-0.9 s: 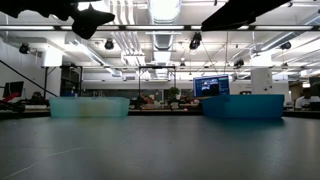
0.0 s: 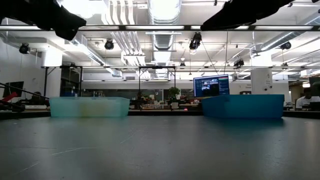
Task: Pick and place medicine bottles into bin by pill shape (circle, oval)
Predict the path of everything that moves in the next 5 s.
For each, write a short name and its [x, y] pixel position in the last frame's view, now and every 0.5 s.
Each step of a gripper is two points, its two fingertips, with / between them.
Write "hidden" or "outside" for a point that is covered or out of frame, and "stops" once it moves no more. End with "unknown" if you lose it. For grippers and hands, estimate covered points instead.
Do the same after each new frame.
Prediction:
left gripper: [86, 21]/[85, 24] [80, 19]/[80, 22] [75, 17]/[75, 20] [74, 24]/[75, 27] [77, 36]/[77, 39] [79, 41]/[79, 44] [80, 42]/[80, 45] stops
right gripper: [202, 24]/[201, 28] [217, 18]/[216, 21] [232, 11]/[231, 14] [243, 6]/[243, 9] [252, 3]/[251, 6] [259, 3]/[258, 6] [259, 14]/[257, 20] [255, 25]/[255, 32] [253, 31]/[255, 37] stops

